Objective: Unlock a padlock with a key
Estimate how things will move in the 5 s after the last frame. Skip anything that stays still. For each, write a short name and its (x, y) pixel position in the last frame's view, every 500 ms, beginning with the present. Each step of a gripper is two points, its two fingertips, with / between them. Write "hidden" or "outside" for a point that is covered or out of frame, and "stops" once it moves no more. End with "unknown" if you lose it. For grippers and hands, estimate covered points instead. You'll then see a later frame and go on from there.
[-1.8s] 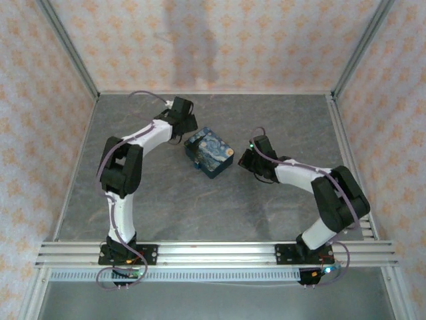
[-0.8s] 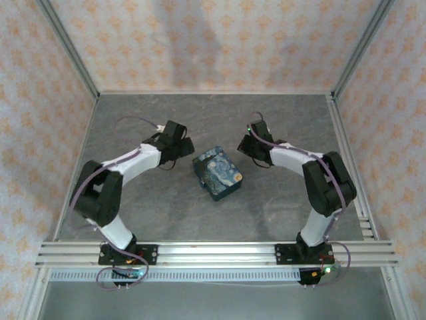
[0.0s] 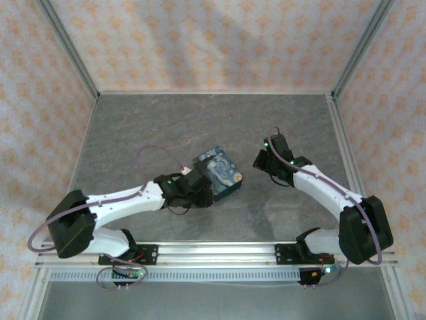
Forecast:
blue Starry Night box: (218, 173) (219, 167) (224, 163) (224, 163) (225, 163) (228, 161) (231, 159) (232, 158) stops
robot's left gripper: (198, 202)/(210, 202) (224, 193)/(236, 194) (233, 188)/(246, 190) (208, 190)/(228, 193) (215, 180)/(233, 186) (223, 177)/(235, 183) (227, 176)/(237, 181) (227, 175)/(238, 180) (225, 174)/(238, 180) (231, 178)/(237, 181) (229, 176)/(238, 181)
robot's right gripper: (258, 161)/(258, 161) (257, 161)/(257, 161) (255, 139)/(255, 139) (242, 137)/(243, 137) (238, 135)/(238, 135) stops

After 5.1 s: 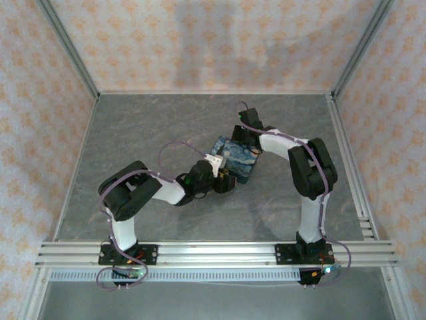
blue Starry Night box: (234, 160) (236, 160) (238, 163) (239, 161) (240, 160) (241, 162) (243, 163) (244, 162) (244, 162) (242, 160) (238, 157)
robot's left gripper: (228, 176)/(238, 181) (230, 177)/(237, 180) (234, 181)/(239, 184) (232, 178)/(241, 182) (237, 177)/(243, 180) (236, 182)/(240, 184) (236, 181)/(243, 185) (239, 179)/(248, 184) stops
robot's right gripper: (235, 135)/(236, 135) (235, 135)/(235, 135) (236, 137)/(236, 137) (237, 136)/(237, 136) (236, 132)/(236, 133) (236, 137)/(236, 137) (236, 136)/(236, 136) (240, 136)/(241, 136) (273, 142)/(273, 142) (272, 161)/(273, 161) (265, 154)/(265, 154)

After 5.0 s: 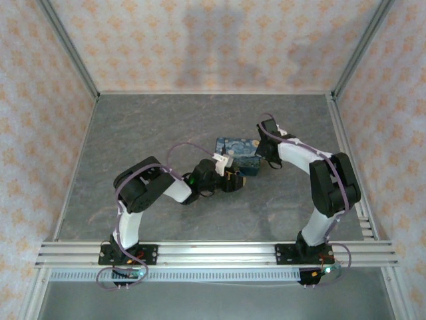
blue Starry Night box: (238, 157) (236, 155) (234, 152) (233, 149) (232, 149) (233, 149) (236, 152) (239, 150) (240, 148) (240, 146) (241, 145)
robot's left gripper: (241, 178)/(248, 182) (240, 175)/(250, 178) (240, 170)/(247, 172) (239, 167)/(246, 167) (240, 167)/(244, 167) (237, 169)/(239, 169) (239, 171)/(240, 171) (242, 167)/(243, 166) (243, 164)/(244, 163) (244, 159)/(245, 159) (245, 157)/(246, 157)
robot's right gripper: (265, 154)/(265, 154) (262, 154)/(262, 155) (260, 154)/(261, 154) (260, 154)/(260, 154) (258, 154)/(258, 154) (261, 154)/(261, 154) (257, 164)/(257, 164) (249, 172)/(249, 172) (248, 172)/(248, 172) (245, 169)/(245, 169) (245, 165)/(245, 165)

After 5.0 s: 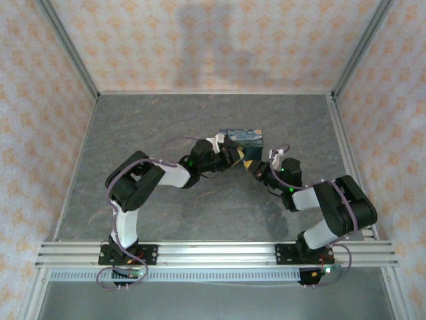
blue Starry Night box: (241, 145) (241, 145) (241, 145) (241, 144) (240, 143) (241, 143) (239, 142) (238, 140) stops
small padlock: (242, 156) (242, 155) (242, 155) (242, 155) (241, 154) (242, 153) (240, 152) (239, 150) stops
small silver key: (244, 162) (244, 161) (245, 161) (245, 159) (244, 159) (245, 160) (243, 158) (242, 155) stops
robot's right gripper: (245, 165)/(245, 165) (245, 165)/(245, 165) (246, 165)/(246, 165) (245, 164)/(245, 164) (245, 163)/(245, 163) (245, 164)/(245, 164) (243, 160)/(243, 160) (243, 159)/(243, 159) stops

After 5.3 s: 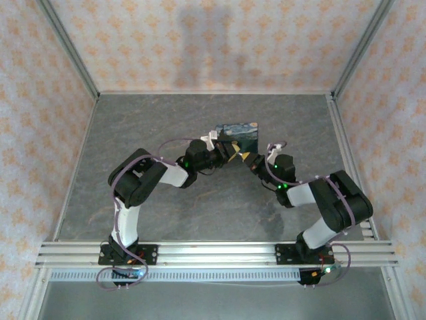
robot's right gripper: (242, 157)/(242, 157) (240, 157)/(240, 157) (238, 156)/(238, 156) (236, 155)/(236, 155) (240, 159)/(240, 159) (239, 159)/(239, 160) (235, 155)/(235, 155) (232, 154)/(232, 154) (232, 155)/(232, 155) (235, 154)/(235, 154) (237, 158)/(236, 167)

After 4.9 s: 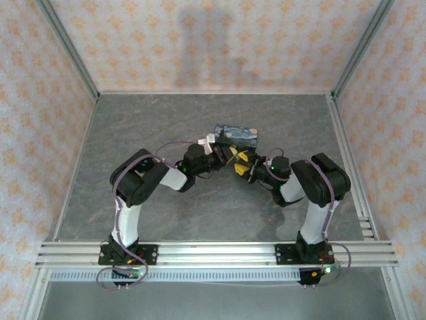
blue Starry Night box: (236, 138) (237, 146) (238, 149) (238, 149) (236, 147) (236, 146) (236, 145) (236, 145) (237, 146) (235, 147) (231, 145)
small padlock: (234, 152) (233, 161) (232, 163) (232, 163) (232, 161) hidden hidden hidden hidden hidden hidden
small silver key: (237, 157) (235, 168) (231, 169) hidden hidden hidden hidden hidden hidden hidden hidden
robot's left gripper: (239, 154)/(239, 153) (235, 166)/(236, 165) (228, 170)/(235, 168) (206, 158)/(220, 156) (202, 148)/(216, 146) (204, 149)/(219, 146) (204, 146)/(218, 143) (202, 146)/(216, 143) (212, 141)/(218, 140) (213, 138)/(215, 137) (211, 136)/(211, 136)
robot's right gripper: (237, 156)/(235, 165) (238, 169)/(239, 177) (245, 166)/(251, 170) (240, 170)/(249, 170) (232, 169)/(243, 166) (230, 170)/(241, 166) (231, 169)/(235, 166) (231, 169)/(232, 168) (228, 169)/(229, 168) (223, 167)/(223, 166) (219, 166)/(219, 165)

